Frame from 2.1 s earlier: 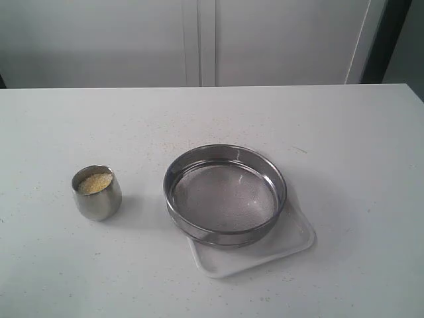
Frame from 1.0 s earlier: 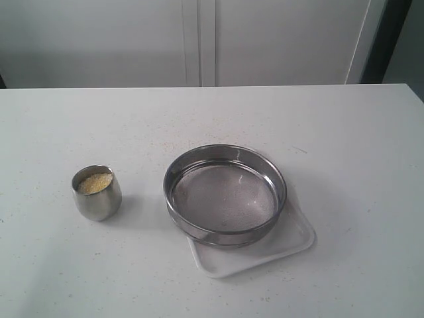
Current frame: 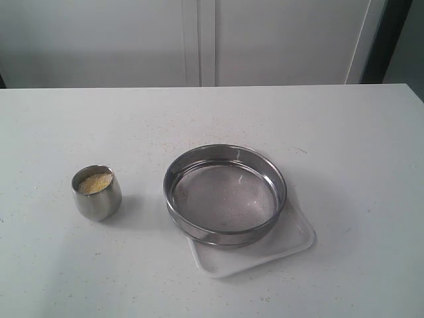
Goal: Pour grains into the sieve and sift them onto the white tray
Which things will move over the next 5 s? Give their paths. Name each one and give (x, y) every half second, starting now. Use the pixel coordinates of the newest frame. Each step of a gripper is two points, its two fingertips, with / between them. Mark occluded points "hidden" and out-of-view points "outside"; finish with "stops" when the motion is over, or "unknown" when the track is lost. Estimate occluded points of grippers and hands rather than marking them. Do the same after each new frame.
robot's left gripper: outside outside outside (2, 193)/(5, 194) (18, 205)/(20, 205) (31, 199)/(34, 199) (65, 213)/(67, 213) (51, 205)/(93, 229) (63, 189)/(101, 214) (89, 177)/(124, 203) (94, 174)/(128, 198)

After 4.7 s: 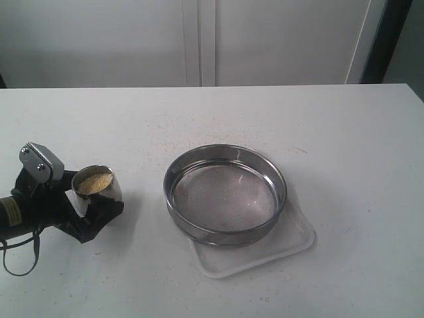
small steel cup: (97, 193) (96, 190) (96, 187) (98, 184) (96, 175) (97, 164) (110, 144) (123, 124) (139, 106) (163, 103) (180, 115)
yellow grains: (95, 186) (95, 184) (94, 181) (97, 177) (94, 168) (95, 158) (109, 138) (122, 118) (139, 101) (164, 100) (184, 114)
robot's left gripper: (91, 178)/(126, 202) (94, 172)/(128, 197) (98, 166)/(131, 190) (102, 177)/(128, 196) (102, 177)/(128, 195) (98, 158)/(126, 172) (97, 134)/(125, 145) (106, 131)/(138, 147) (141, 95)/(176, 120) (155, 87)/(187, 114) (176, 98)/(201, 136)

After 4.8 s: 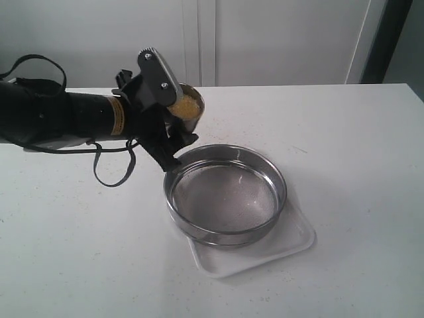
small steel cup: (179, 111) (181, 122) (182, 133) (188, 136) (195, 134) (197, 144) (200, 141) (199, 132) (197, 138) (197, 146) (195, 147)
yellow grains: (182, 109) (186, 122) (190, 135) (197, 140) (205, 140) (209, 153) (216, 169) (223, 187) (224, 197) (225, 200) (222, 202)
robot's left gripper: (176, 99)/(202, 135) (176, 106)/(199, 144) (178, 118)/(198, 157) (188, 125)/(201, 169) (196, 111)/(206, 157) (207, 130)/(209, 176) (207, 130)/(205, 176) (204, 118)/(202, 163) (202, 119)/(198, 164) (201, 129)/(191, 173) (197, 129)/(187, 173)

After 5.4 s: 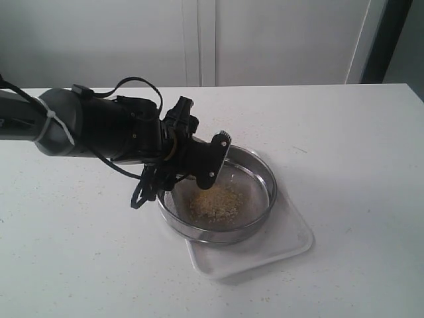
small steel cup: (193, 148) (202, 154) (203, 146) (205, 138) (204, 135) (202, 136) (197, 152) (195, 154) (195, 146) (209, 140) (205, 134)
robot's left gripper: (194, 131)/(183, 175) (206, 135)/(192, 179) (209, 113)/(196, 158) (207, 111)/(194, 156) (209, 112)/(191, 154) (210, 113)/(188, 154) (206, 127)/(182, 165) (207, 130)/(176, 163) (216, 118)/(180, 144) (237, 119)/(198, 141) (233, 110)/(192, 131)

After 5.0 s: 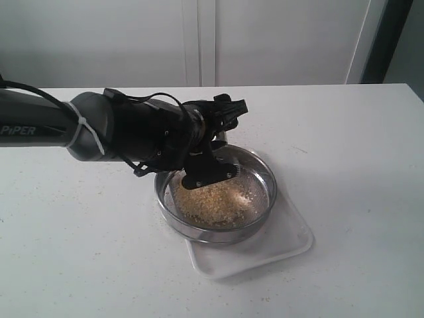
small steel cup: (205, 134) (209, 133) (213, 133) (213, 134) (213, 140) (207, 138) (187, 107) (146, 86) (107, 90) (99, 125) (92, 162)
robot's left gripper: (233, 110)/(192, 131) (240, 112)/(198, 133) (241, 105)/(198, 123) (242, 102)/(199, 122) (221, 121)/(199, 162) (195, 119)/(197, 167) (181, 102)/(211, 142) (125, 75)/(169, 93) (89, 90)/(135, 100) (93, 124)/(136, 134) (90, 162)/(132, 175)

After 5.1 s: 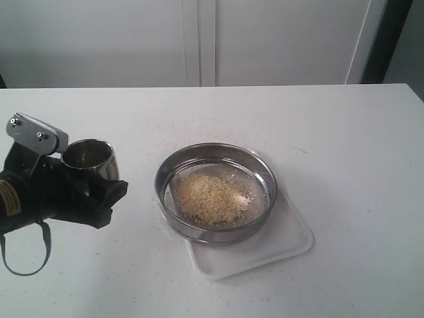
small steel cup: (91, 170) (105, 189) (102, 202) (99, 216) (96, 225) (93, 228) (90, 230) stops
robot's left gripper: (89, 167)/(131, 181) (105, 183)/(143, 200) (104, 201)/(140, 221) (94, 219)/(130, 242) (94, 219)/(130, 242) (89, 221)/(132, 249) (88, 222)/(131, 249) (70, 185)/(119, 213) (55, 168)/(95, 186) (31, 188)/(34, 189) outside

